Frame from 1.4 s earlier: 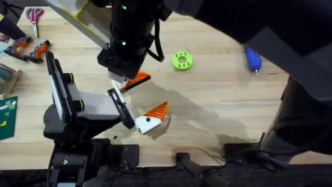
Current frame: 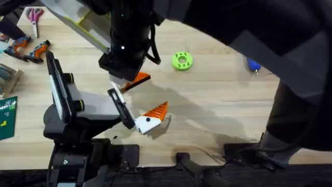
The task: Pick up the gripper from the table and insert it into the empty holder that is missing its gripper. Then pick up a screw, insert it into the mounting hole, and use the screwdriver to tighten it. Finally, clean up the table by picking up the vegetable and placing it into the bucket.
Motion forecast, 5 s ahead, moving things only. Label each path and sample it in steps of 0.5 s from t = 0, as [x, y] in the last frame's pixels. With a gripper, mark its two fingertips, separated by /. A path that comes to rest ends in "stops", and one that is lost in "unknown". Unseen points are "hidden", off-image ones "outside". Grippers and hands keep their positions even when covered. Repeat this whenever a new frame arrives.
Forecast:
small black screw: hidden hidden hidden [125, 79] [125, 79] [125, 79] [130, 88] [133, 93] stops
robot's left gripper: [152, 78]/[168, 102] [152, 78]/[168, 102] [152, 78]/[168, 102] [152, 78]/[168, 102] [152, 78]/[168, 103] [152, 78]/[168, 103] [156, 84]/[163, 96] [159, 90]/[159, 90] stops
robot's right gripper: [124, 78]/[124, 78] [123, 81]/[126, 76] [124, 71]/[138, 51] [181, 5]/outside [223, 15]/[248, 5] [269, 23]/[310, 18] [262, 36]/[300, 34] [265, 32]/[298, 31] [252, 36]/[278, 36] [242, 43]/[264, 42] [243, 46]/[264, 46]

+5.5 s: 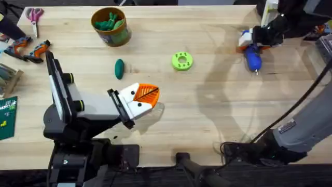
blue electric screwdriver: [252, 51] [252, 53] [253, 44] [258, 23] [254, 15] [230, 15] [206, 15] [189, 20] [185, 28] [168, 30] [125, 34]
robot's right gripper: [244, 48]/[257, 49] [250, 48]/[250, 48] [256, 45]/[256, 45] [246, 4]/[246, 4] outside [248, 3]/[248, 3] outside outside [185, 13]/[185, 13] [160, 2]/[160, 2] [118, 39]/[118, 39]

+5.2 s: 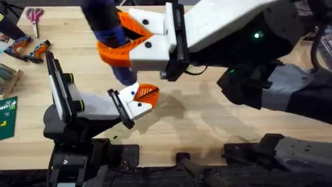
blue electric screwdriver: [108, 35] [102, 41] [101, 43] [102, 44] [103, 46] [103, 46] [103, 46] [103, 42] [104, 25] [131, 9] [179, 8]
robot's right gripper: [97, 33]/[97, 33] [93, 44]/[93, 44] [94, 47]/[94, 47] [94, 47]/[94, 47] [96, 50]/[96, 50] [96, 50]/[96, 50] [95, 50]/[95, 50] [96, 50]/[96, 50] outside outside [188, 6]/[188, 6]

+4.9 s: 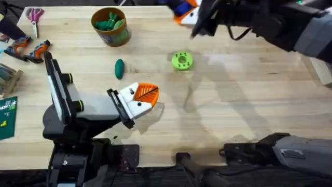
blue electric screwdriver: [179, 8] hidden hidden [209, 39] stops
small black screw: [131, 91] [131, 91] [131, 91] [131, 91] [131, 91] [125, 79] hidden hidden hidden hidden hidden
robot's left gripper: [159, 89]/[159, 89] [159, 89]/[159, 89] [159, 89]/[159, 89] [159, 89]/[159, 89] [159, 89]/[159, 89] [152, 79]/[166, 100] [133, 57]/[152, 69] [129, 64]/[128, 51] [104, 95]/[115, 71] [99, 82]/[125, 74] [106, 61]/[129, 58]
robot's right gripper: [179, 8]/[179, 8] [206, 24]/[206, 24] [207, 35]/[207, 34] [207, 47]/[208, 26] [208, 46]/[211, 24] [210, 35]/[225, 13] [220, 34]/[243, 17] [220, 34]/[243, 18] [219, 33]/[244, 19] stops

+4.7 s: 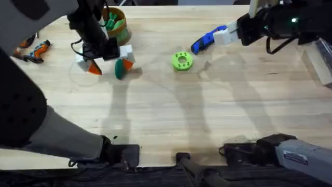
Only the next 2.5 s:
dark green toy cucumber: [119, 69] [119, 69] [119, 69] [115, 56] [107, 24] [102, 17]
robot's left gripper: [104, 73]/[128, 67] [108, 59]/[130, 58] [112, 65]/[132, 64] [122, 62]/[122, 62] [110, 1]/[110, 1] [99, 11]/[105, 11]

